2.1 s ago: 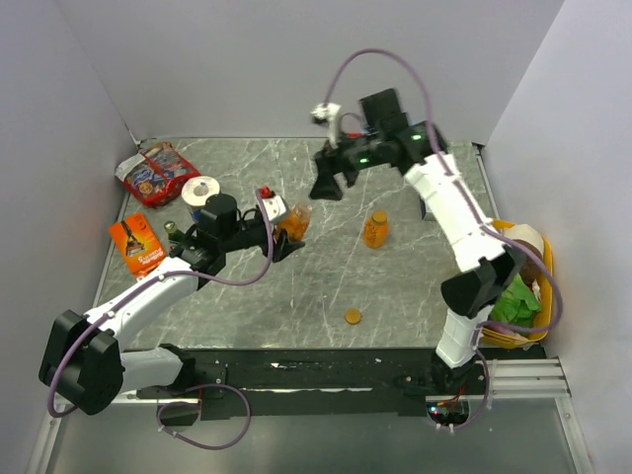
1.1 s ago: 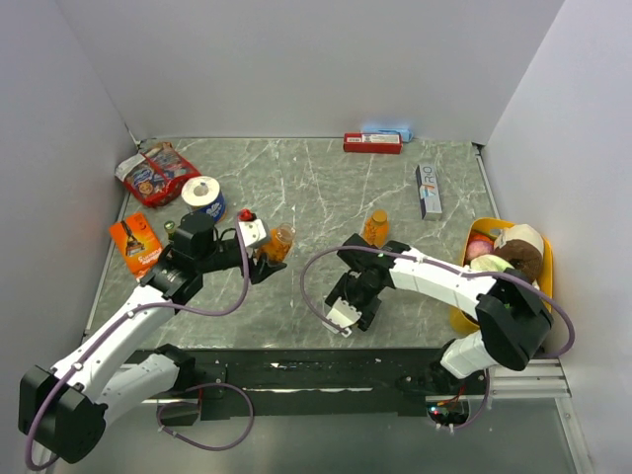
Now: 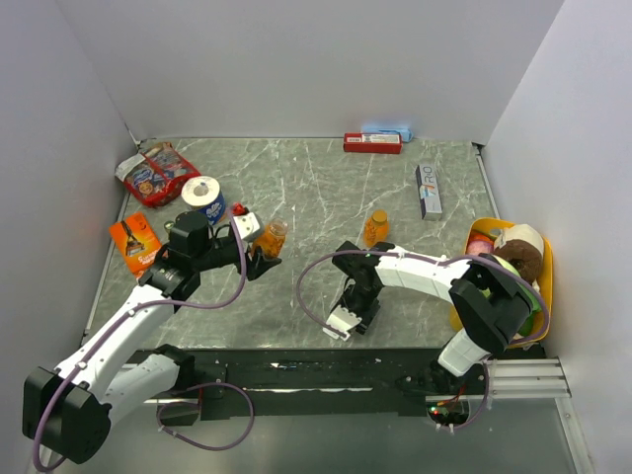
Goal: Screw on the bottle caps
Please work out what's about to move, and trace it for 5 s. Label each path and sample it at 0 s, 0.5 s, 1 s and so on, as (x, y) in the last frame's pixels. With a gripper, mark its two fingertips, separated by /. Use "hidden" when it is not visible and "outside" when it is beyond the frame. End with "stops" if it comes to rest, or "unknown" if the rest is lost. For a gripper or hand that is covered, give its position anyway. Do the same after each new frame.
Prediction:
orange juice bottle: (271, 240) (276, 250) (287, 266) (292, 268) (293, 268) (293, 268) (293, 265) (291, 258) (288, 252) (290, 249) (294, 259)
robot's left gripper: (270, 238)/(281, 260) (272, 246)/(281, 269) (294, 262)/(296, 289) (300, 260)/(302, 286) (299, 259)/(302, 285) (300, 260)/(303, 286) (299, 258)/(303, 283) (288, 254)/(297, 276) (287, 244)/(299, 266) (289, 249)/(299, 271) (297, 251)/(301, 277)
robot's right gripper: (360, 322)/(347, 314) (356, 304)/(345, 294) (334, 255)/(327, 239) (322, 267)/(313, 252) (317, 262)/(309, 247) (317, 265)/(308, 250) (313, 262)/(305, 247) (300, 251)/(300, 239) (302, 261)/(305, 231) (337, 244)/(340, 211) (327, 259)/(305, 226)

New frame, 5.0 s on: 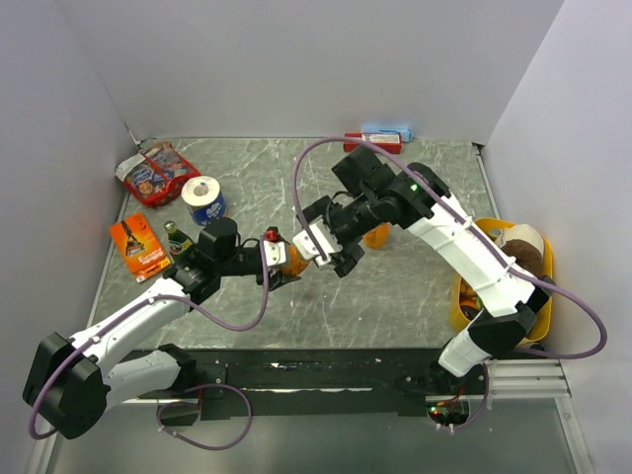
orange juice bottle: (294, 260) (293, 260) (294, 257) (293, 251) (290, 247) (295, 251) (294, 261) (294, 261) (295, 253) (298, 241) (300, 252)
robot's left gripper: (297, 251)/(301, 277) (297, 252)/(300, 278) (298, 250)/(300, 276) (291, 242)/(300, 265) (287, 235)/(300, 255) (296, 249)/(301, 273) (299, 253)/(300, 279) (300, 250)/(301, 276) (296, 248)/(301, 273) (291, 235)/(301, 258) (297, 252)/(301, 277)
robot's right gripper: (327, 260)/(304, 229) (319, 264)/(297, 240) (312, 260)/(299, 246) (303, 246)/(299, 231) (300, 245)/(307, 223) (334, 239)/(331, 203) (324, 268)/(306, 240) (317, 263)/(304, 245) (307, 253)/(300, 238) (300, 221)/(302, 215) (328, 250)/(318, 212)

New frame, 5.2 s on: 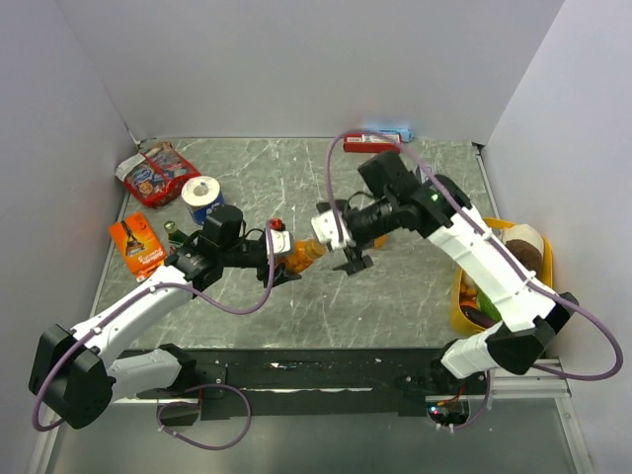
orange juice bottle: (301, 256) (298, 258) (296, 257) (296, 252) (297, 249) (297, 239) (296, 233) (297, 250) (297, 260) (298, 257) (298, 251)
orange bottle cap: (317, 248) hidden hidden (308, 239) (309, 238) (306, 226) hidden hidden hidden hidden (309, 239)
robot's left gripper: (299, 251)/(301, 276) (300, 253)/(301, 279) (299, 251)/(300, 277) (297, 249)/(301, 275) (295, 244)/(301, 269) (293, 228)/(305, 251) (293, 227)/(305, 248) (296, 251)/(301, 277) (301, 253)/(302, 279) (301, 251)/(303, 277) (298, 243)/(304, 268)
robot's right gripper: (333, 267)/(317, 230) (325, 265)/(309, 239) (320, 259)/(310, 242) (315, 254)/(306, 239) (311, 248)/(305, 233) (305, 232)/(304, 217) (301, 223)/(304, 209) (331, 256)/(322, 224) (323, 269)/(307, 241) (318, 260)/(309, 244) (307, 247)/(303, 231)

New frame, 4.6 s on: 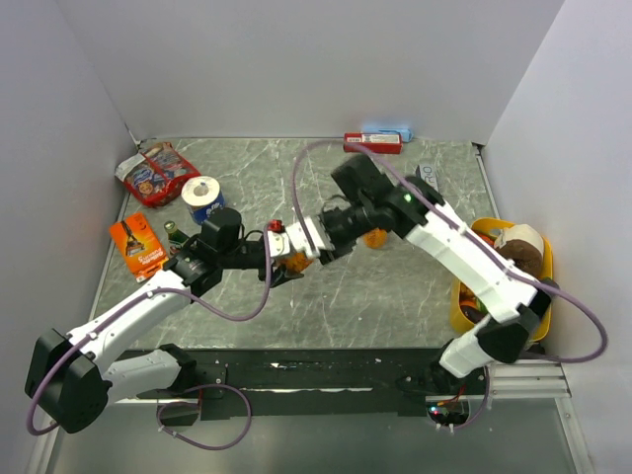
orange juice bottle: (298, 256) (298, 250) (296, 248) (294, 244) (298, 237) (312, 221) (331, 229) (340, 234) (341, 233) (339, 238) (339, 239)
orange bottle cap: hidden (309, 239) (308, 236) (306, 230) (305, 228) hidden hidden hidden hidden hidden (341, 227)
robot's left gripper: (301, 249)/(304, 275) (298, 243)/(305, 268) (297, 244)/(305, 268) (295, 239)/(304, 263) (294, 237)/(304, 260) (259, 232)/(280, 256) (244, 226)/(268, 245) (249, 218)/(273, 237) (252, 220)/(275, 238) stops
robot's right gripper: (314, 255)/(306, 239) (307, 247)/(303, 232) (308, 250)/(304, 225) (307, 245)/(308, 219) (300, 236)/(300, 223) (316, 217)/(319, 203) (331, 228)/(334, 215) (339, 234)/(342, 222) (339, 230)/(343, 218) (338, 233)/(344, 215) (329, 237)/(337, 210)

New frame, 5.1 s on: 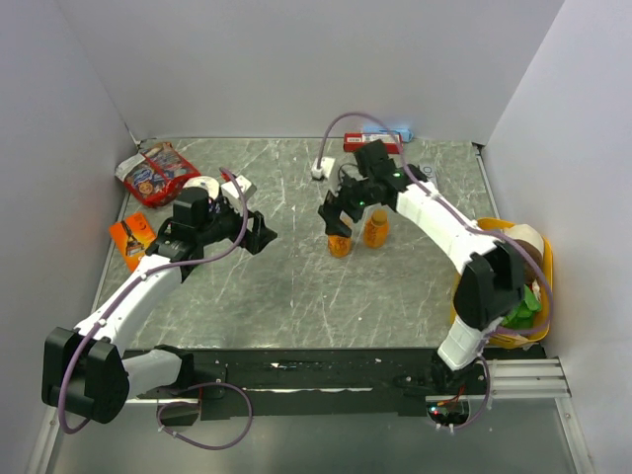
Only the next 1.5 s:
robot's left gripper: (254, 215)/(276, 234) (254, 214)/(277, 233) (234, 194)/(261, 206) (162, 124)/(201, 121)
robot's right gripper: (327, 231)/(337, 205) (343, 203)/(369, 178) (358, 205)/(386, 180) (395, 161)/(436, 139)

